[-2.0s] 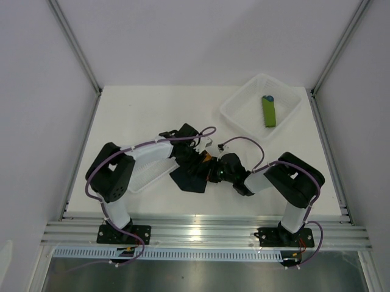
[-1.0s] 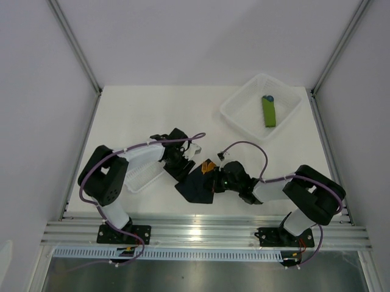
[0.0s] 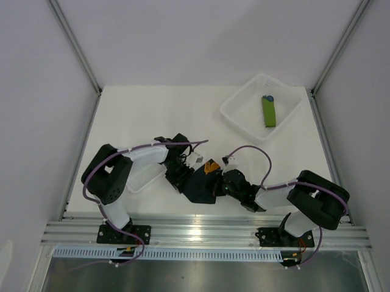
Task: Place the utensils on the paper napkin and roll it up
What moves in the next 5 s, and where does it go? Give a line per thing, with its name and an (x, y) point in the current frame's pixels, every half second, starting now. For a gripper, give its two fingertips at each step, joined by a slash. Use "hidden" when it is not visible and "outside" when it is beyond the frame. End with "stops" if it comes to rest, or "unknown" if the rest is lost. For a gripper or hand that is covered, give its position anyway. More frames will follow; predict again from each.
dark navy paper napkin: (200, 184) (201, 184) (201, 184) (201, 184) (202, 184) (203, 183) (205, 183) (210, 184) (209, 186) (213, 187) (213, 187)
robot's left gripper: (178, 189)/(182, 192) (179, 189)/(184, 192) (180, 189)/(181, 190) (180, 187)/(183, 190) (184, 184)/(184, 184) (187, 182)/(187, 182) (194, 182)/(194, 182) (208, 179)/(208, 179) (213, 188)/(213, 188) stops
robot's right gripper: (206, 185)/(206, 185) (207, 185)/(207, 185) (207, 185)/(207, 185) (207, 185)/(207, 185) (207, 185)/(207, 185) (207, 185)/(207, 185) (207, 185)/(207, 185) (207, 185)/(207, 185) (208, 185)/(208, 185) (215, 189)/(215, 189) (223, 181)/(225, 182)

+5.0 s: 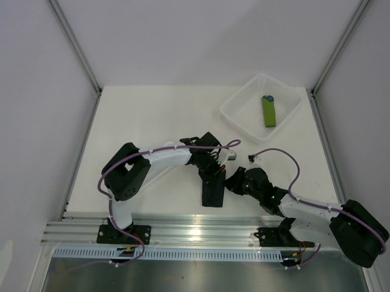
robot's left gripper: (215, 187)/(215, 187) (215, 187)/(215, 187) (223, 186)/(223, 186) (226, 190)/(226, 190) (226, 190)/(226, 190) (226, 190)/(226, 190) (226, 189)/(226, 189) (226, 188)/(226, 188) (230, 190)/(230, 190) (229, 193)/(229, 193) (229, 193)/(229, 193)
robot's right gripper: (223, 182)/(225, 183) (221, 187)/(222, 188) (219, 188)/(219, 188) (221, 190)/(221, 190) (225, 188)/(228, 189) (222, 196)/(222, 196) (222, 200)/(222, 200) (221, 199)/(221, 199) (221, 199)/(221, 199) (221, 198)/(221, 198) (223, 195)/(225, 195)

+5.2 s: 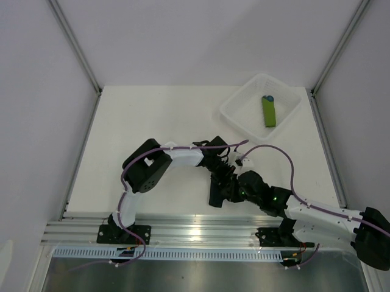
robot's left gripper: (229, 193)/(229, 193) (229, 193)/(229, 193) (229, 192)/(229, 192) (232, 191)/(232, 191) (233, 192)/(233, 192) (233, 193)/(233, 193) (233, 193)/(233, 193) (229, 183)/(233, 187) (225, 176)/(225, 177) (222, 187)/(222, 187) (223, 187)/(223, 188)

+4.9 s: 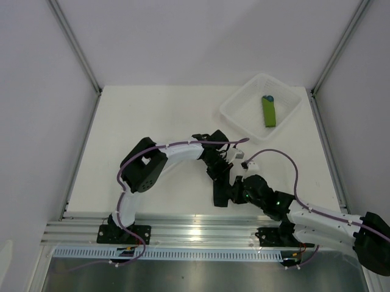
robot's right gripper: (227, 193)/(227, 192) (211, 194)/(212, 194) (217, 201)/(217, 200) (217, 198)/(217, 197) (215, 201)/(215, 201) (218, 208)/(218, 208) (216, 194)/(216, 194) (219, 203)/(219, 203) (228, 188)/(229, 188) (231, 191)/(232, 191) (232, 188)/(234, 188)

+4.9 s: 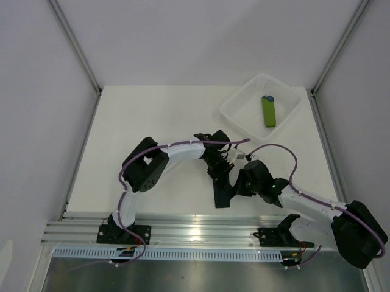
dark navy paper napkin: (222, 186) (221, 184) (221, 184) (221, 184) (224, 185) (228, 184) (228, 182) (224, 164) (220, 133) (222, 120) (227, 108)
orange plastic fork: hidden hidden hidden hidden hidden (227, 181) (226, 179) (221, 161) (216, 131) (218, 121) (222, 109)
orange plastic spoon: hidden hidden hidden hidden hidden (229, 182) (229, 180) (225, 161) (221, 132) (223, 122) (227, 112)
orange plastic knife: hidden hidden hidden hidden hidden (229, 181) (227, 178) (223, 160) (219, 130) (221, 119) (225, 107)
robot's left gripper: (222, 187)/(223, 188) (222, 187)/(222, 187) (222, 186)/(222, 187) (222, 186)/(222, 187) (222, 186)/(225, 188) (214, 172)/(218, 178) (208, 174)/(212, 180) (199, 165)/(203, 171) (189, 141)/(195, 159) (207, 127)/(213, 148) (214, 121)/(219, 144)
robot's right gripper: (232, 189)/(234, 190) (226, 185)/(227, 185) (226, 186)/(230, 187) (225, 186)/(227, 186) (228, 187)/(228, 187) (233, 186)/(233, 186) (232, 184)/(232, 184) (228, 168)/(228, 168) (226, 139)/(226, 139) (230, 131)/(230, 131) (233, 121)/(233, 121)

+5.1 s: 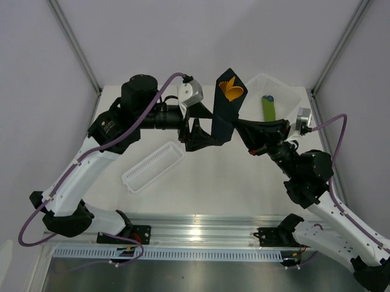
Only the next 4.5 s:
dark navy paper napkin: (227, 106) (228, 100) (230, 99) (228, 99) (225, 100) (220, 92) (219, 91) (219, 93) (220, 97) (221, 102)
orange plastic fork: (222, 108) (223, 102) (224, 101) (223, 103) (219, 105) (214, 98) (213, 96) (213, 98) (214, 102) (214, 107)
orange plastic spoon: (228, 110) (229, 104) (230, 103) (229, 104) (226, 105) (221, 96) (219, 94) (220, 96) (221, 101) (222, 106)
orange plastic knife: (226, 105) (228, 99) (228, 98) (227, 101) (224, 102) (218, 94) (217, 92) (218, 94) (219, 99) (219, 104)
robot's left gripper: (215, 118)/(220, 141) (222, 117)/(226, 140) (229, 119)/(231, 138) (230, 129)/(230, 130) (226, 130)/(226, 130) (221, 119)/(221, 120) (219, 118)/(219, 119) (220, 122)/(220, 123) (221, 127)/(221, 127) (222, 131)/(222, 132)
robot's right gripper: (234, 119)/(234, 119) (234, 115)/(234, 115) (233, 114)/(233, 114) (233, 115)/(233, 115) (236, 120)/(240, 114) (236, 125)/(240, 120) (214, 118)/(217, 115) (218, 112)/(221, 109) (219, 115)/(223, 110) (218, 119)/(223, 112)

